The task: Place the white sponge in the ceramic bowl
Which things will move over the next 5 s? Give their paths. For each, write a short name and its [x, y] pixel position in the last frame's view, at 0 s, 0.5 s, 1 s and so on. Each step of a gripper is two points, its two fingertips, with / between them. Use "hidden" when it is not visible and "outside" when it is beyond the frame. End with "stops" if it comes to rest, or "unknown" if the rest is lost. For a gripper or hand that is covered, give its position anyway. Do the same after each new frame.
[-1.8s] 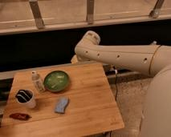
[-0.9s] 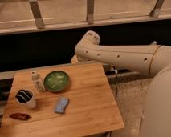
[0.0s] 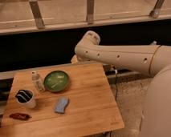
robot's right gripper: [73, 62]/[90, 56] [72, 65]/[89, 58] [65, 81]/[82, 72] [64, 85]/[80, 75] [63, 88]/[78, 78] [63, 89]/[78, 79] [60, 93]/[75, 83] [58, 99]/[72, 89] [57, 99]/[72, 89] [57, 101]/[71, 92] [55, 104]/[70, 95]

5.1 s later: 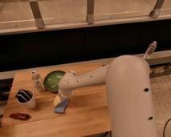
pale blue sponge: [62, 105] [63, 105] [65, 105] [62, 107] [64, 102] [69, 91] [70, 82] [67, 76] [62, 71] [56, 69] [56, 69]
robot's right gripper: [55, 105]/[70, 96] [57, 105]/[69, 98] [62, 102]/[66, 99] [62, 102]/[65, 100] [60, 95]/[63, 93] [65, 85]/[68, 83] [66, 74]/[69, 72] [63, 70]/[66, 67] [59, 64]/[61, 62] [52, 63]/[54, 61] [51, 66]/[57, 58]

